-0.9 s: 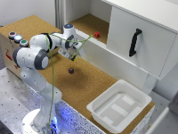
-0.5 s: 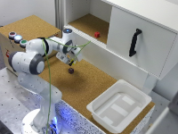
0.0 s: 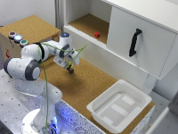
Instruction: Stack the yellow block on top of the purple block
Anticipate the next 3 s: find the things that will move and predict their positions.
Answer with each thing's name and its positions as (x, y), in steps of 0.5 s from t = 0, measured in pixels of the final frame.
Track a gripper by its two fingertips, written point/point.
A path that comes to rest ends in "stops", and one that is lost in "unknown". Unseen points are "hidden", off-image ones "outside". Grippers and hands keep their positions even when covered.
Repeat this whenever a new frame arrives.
gripper: (72, 63)/(69, 61) (70, 65)/(67, 63) (71, 65)/(68, 63) (72, 65)/(69, 64) (73, 65)/(70, 63) (72, 65)/(70, 64) (74, 67)/(68, 63)

